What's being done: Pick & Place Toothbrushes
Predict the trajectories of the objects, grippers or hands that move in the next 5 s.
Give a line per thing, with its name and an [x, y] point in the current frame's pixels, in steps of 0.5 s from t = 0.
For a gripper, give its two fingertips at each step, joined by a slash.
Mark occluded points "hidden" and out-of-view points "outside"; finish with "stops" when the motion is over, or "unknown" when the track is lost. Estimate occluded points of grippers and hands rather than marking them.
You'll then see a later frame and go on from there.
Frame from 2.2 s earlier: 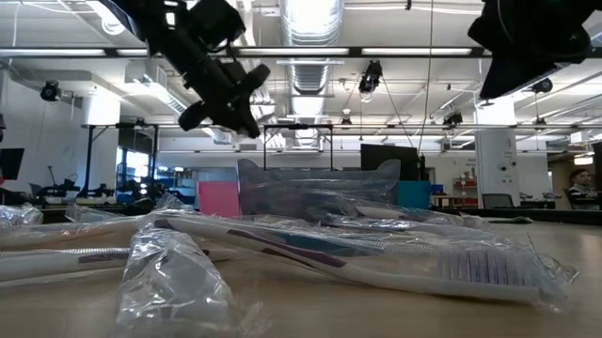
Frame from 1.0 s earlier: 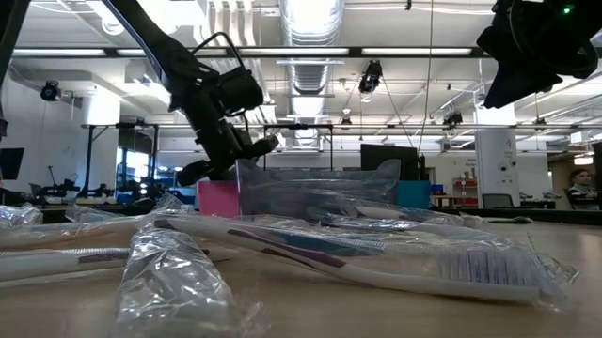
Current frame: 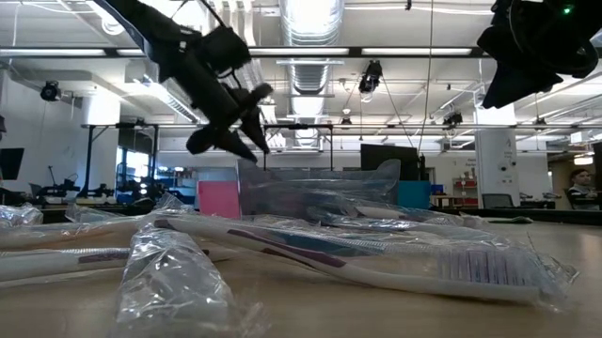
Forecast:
wrapped blue toothbrush: [388, 230] [388, 230] [388, 230] [388, 230] [388, 230] [388, 230] [388, 230] [388, 230] [394, 218] [404, 199] [410, 187]
robot's left gripper: [256, 160]/[267, 152] [259, 71]/[262, 52] outside outside [217, 52]/[219, 48] [213, 65]/[217, 64] [210, 71]/[213, 70] [210, 71]/[213, 70] [210, 72]/[213, 71] [209, 77]/[212, 76] [209, 77]/[212, 76]
robot's right gripper: [484, 107]/[493, 108] [485, 107]/[490, 108] [485, 107]/[488, 108] [440, 83]/[443, 85] [386, 50]/[387, 51] [337, 106]/[337, 106] [366, 178]/[374, 177] [364, 196]/[380, 195] [371, 223]/[383, 219] [379, 218]/[379, 217] [400, 107]/[400, 107]

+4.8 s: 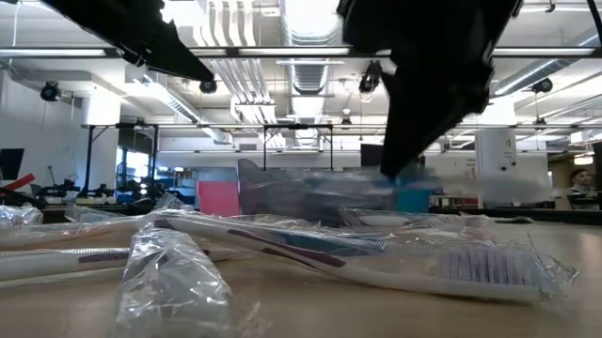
wrapped blue toothbrush: [410, 187] hidden hidden hidden hidden hidden hidden hidden [283, 19] [299, 66] [322, 107]
robot's left gripper: [209, 77]/[212, 76] [212, 71]/[216, 69] outside outside outside outside outside outside outside [310, 61]/[310, 61] [328, 106]/[328, 107]
robot's right gripper: [388, 174]/[388, 174] outside outside outside outside outside outside outside outside/[447, 2] [447, 31]/[458, 32] [458, 19]/[469, 23]

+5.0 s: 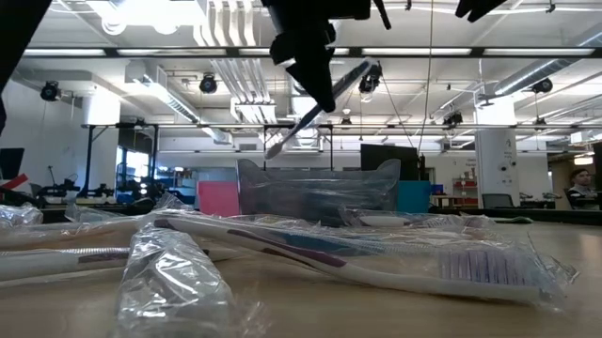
wrapped blue toothbrush: [322, 107] [321, 124] [321, 140] [319, 153] [317, 166] [315, 170] [317, 175] stops
robot's left gripper: [328, 106]/[328, 107] [332, 116]/[331, 118] [334, 138]/[333, 139] [322, 157]/[321, 159] [325, 166]/[323, 171] [325, 155]/[320, 167] [311, 114]/[306, 125] [305, 42]/[309, 44] [274, 16]/[277, 5] [241, 21]/[242, 8] [241, 21]/[242, 9]
robot's right gripper: [458, 19]/[469, 23] [459, 18]/[469, 22] [459, 18]/[469, 22] [459, 18]/[468, 22] [459, 18]/[469, 22] [460, 19]/[470, 23] [461, 19]/[470, 24] [453, 29]/[459, 34] [392, 33]/[393, 37] [357, 124]/[357, 124] [356, 152]/[356, 152]

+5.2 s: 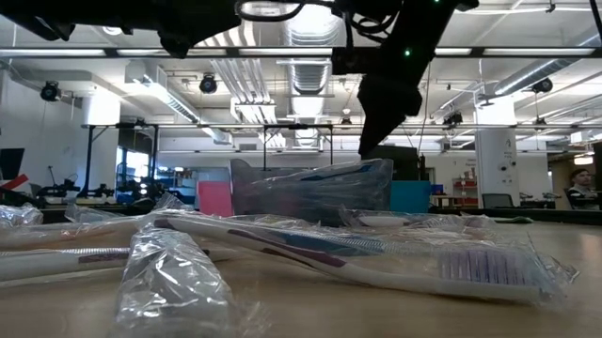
wrapped orange toothbrush: [404, 235] [404, 235] [404, 235] [404, 235] [404, 235] [404, 235] [404, 235] [404, 235] [404, 235] [404, 235] [396, 208]
robot's right gripper: [361, 154]/[361, 154] [366, 162]/[366, 162] [368, 163]/[368, 163] [357, 164]/[357, 164] [354, 159]/[354, 159] [351, 93]/[351, 93] [386, 55]/[386, 55] [405, 122]/[397, 127] [417, 214]/[402, 206] [425, 250]/[412, 243] [424, 249]/[421, 247]

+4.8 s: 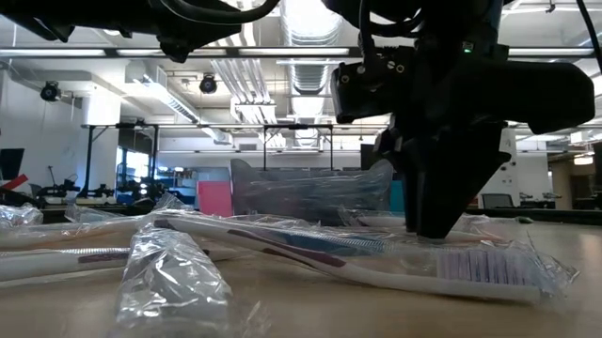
wrapped orange toothbrush: [404, 235] [383, 168] [362, 102] [350, 71] [353, 95] [358, 128] [362, 154] hidden hidden hidden hidden
wrapped white and blue toothbrush: [173, 278] [178, 279] [184, 280] stops
robot's right gripper: [424, 249]/[416, 245] [429, 247]/[427, 247] [416, 149]/[415, 150] [357, 64]/[357, 65] [353, 96]/[355, 97] [361, 112]/[363, 113] [360, 163]/[362, 164] [366, 196]/[368, 197] [361, 196]/[370, 198] [351, 162]/[368, 170] [351, 95]/[362, 106]

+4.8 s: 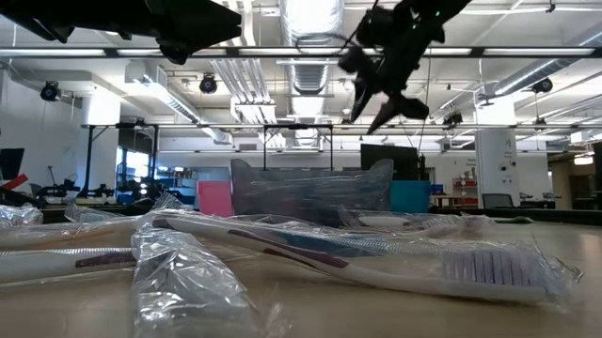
wrapped purple toothbrush: [360, 259] [360, 259] [360, 259] [360, 259] [360, 259] [360, 259] [360, 259] [358, 257] [351, 255] [348, 257] [359, 115]
wrapped white and blue toothbrush: [187, 281] [187, 281] [187, 281] [187, 281] [187, 281] [187, 281] [187, 281] [201, 278] [201, 276] [221, 271] [224, 270]
robot's left gripper: [241, 31]/[241, 20] [240, 33]/[241, 22] [240, 36]/[240, 24] [239, 35]/[234, 21] [239, 54]/[222, 41] [257, 73]/[212, 62] [279, 138]/[227, 131] [265, 211]/[217, 223] [273, 253]/[238, 269] [262, 258]/[251, 264] [271, 162]/[262, 162]
robot's right gripper: [351, 124]/[365, 134] [354, 56]/[361, 66] [376, 32]/[378, 38] [417, 42]/[417, 46] [422, 90]/[422, 90] stops

